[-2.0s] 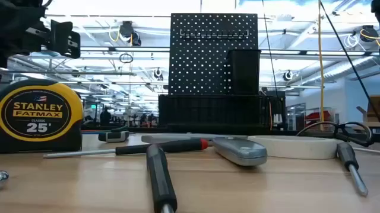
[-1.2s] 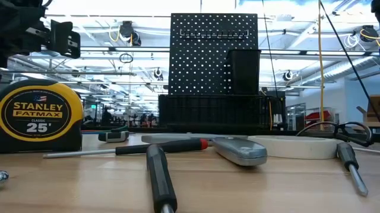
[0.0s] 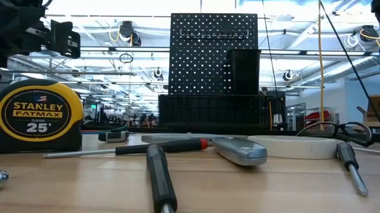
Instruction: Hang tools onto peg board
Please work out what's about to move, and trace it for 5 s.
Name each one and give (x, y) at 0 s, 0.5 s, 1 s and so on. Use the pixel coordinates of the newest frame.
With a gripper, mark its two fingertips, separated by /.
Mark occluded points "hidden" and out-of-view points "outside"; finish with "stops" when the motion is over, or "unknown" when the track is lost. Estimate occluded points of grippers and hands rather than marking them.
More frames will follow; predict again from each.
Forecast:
robot's left gripper: (69, 26)/(38, 13) (69, 26)/(38, 13) (69, 26)/(38, 12) (95, 42)/(80, 33) (100, 41)/(89, 29) (99, 6)/outside outside outside outside outside outside
robot's right gripper: outside outside outside outside (338, 22)/(337, 23) (310, 1)/(310, 3) outside outside outside outside (279, 6)/(278, 20)

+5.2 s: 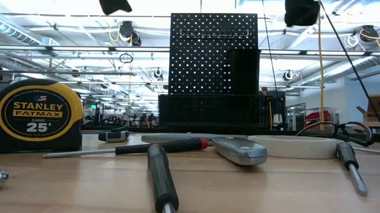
black screwdriver with red cap: (328, 146) (328, 146) (328, 146) (328, 146) (328, 146) (324, 141) (296, 94) (260, 31) hidden hidden hidden
robot's left gripper: (129, 12)/outside (116, 11)/outside (111, 35)/(109, 19) (121, 36)/(120, 21) (120, 37)/(119, 21) (120, 36)/(119, 20) (135, 8)/outside outside outside outside outside
robot's right gripper: (290, 15)/(289, 28) (291, 38)/(292, 46) (291, 85)/(297, 88) (296, 114)/(302, 116) (312, 142)/(318, 142) (322, 158)/(323, 158) (302, 103)/(302, 103) outside outside outside outside

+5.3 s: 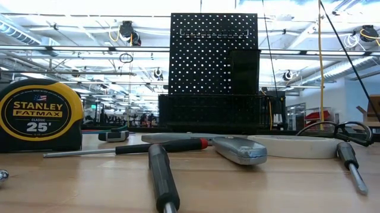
black screwdriver with red cap: hidden hidden hidden hidden hidden (233, 4) (228, 8) (228, 13) (229, 17) (230, 20) (232, 21)
robot's left gripper: outside outside outside outside outside outside outside outside (228, 3)/(230, 2) stops
robot's right gripper: outside outside outside outside outside/(292, 0) outside/(288, 3) (269, 8)/(271, 14) (267, 16)/(271, 21) (267, 20)/(271, 25) stops

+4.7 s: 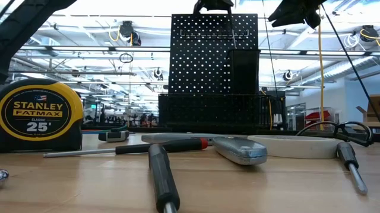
black screwdriver with red cap: (230, 21) (231, 20) (229, 17) (229, 18) (229, 24) (230, 36) (230, 42) stops
robot's left gripper: (229, 6)/(231, 5) (230, 5)/(231, 4) outside (228, 2)/(230, 1) (226, 5)/(228, 4) (224, 7)/(229, 4) (225, 6)/(230, 3) outside outside outside (141, 0)/(141, 0)
robot's right gripper: (267, 21)/(271, 26) (267, 22)/(271, 26) (267, 22)/(271, 27) (269, 24)/(272, 29) (270, 27)/(274, 31) (270, 27)/(274, 31) (270, 28)/(274, 31) (272, 23)/(276, 27) (267, 4)/(267, 13) outside/(257, 9) (276, 29)/(281, 34)

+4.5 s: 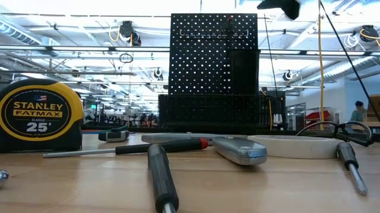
robot's left gripper: outside (141, 0)/(141, 0) (159, 42)/(159, 42) (164, 52)/(164, 49) (167, 53)/(169, 50) (167, 56)/(168, 53) (170, 60)/(171, 56) (175, 59)/(175, 55) stops
robot's right gripper: outside/(257, 9) (276, 29)/(281, 34) (276, 44)/(278, 46) (273, 60)/(276, 63) (277, 64)/(280, 67) (279, 67)/(281, 68) (278, 78)/(279, 80) (274, 76)/(275, 78) (263, 73)/(263, 74) (255, 79)/(255, 80) (254, 79)/(254, 80)

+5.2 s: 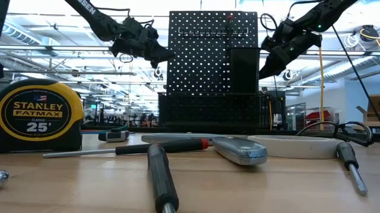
black screwdriver with red cap: (229, 42) (226, 38) (223, 35) (219, 33) stops
black pegboard with basket: (213, 72) (207, 70) (203, 68) (200, 67) stops
robot's left gripper: (175, 56)/(175, 53) (168, 54)/(167, 50) (163, 54)/(162, 49) (163, 63)/(161, 54) (157, 56)/(155, 48) (143, 52)/(142, 45) (129, 35)/(125, 23) (117, 5)/outside outside (173, 42)/(175, 19) (171, 110)/(174, 104)
robot's right gripper: (253, 79)/(253, 80) (249, 78)/(249, 79) (245, 78)/(245, 79) (248, 80)/(247, 83) (250, 74)/(250, 77) (255, 71)/(255, 74) (269, 52)/(268, 58) outside/(255, 9) outside (315, 10)/(298, 30) (287, 21)/(279, 36)

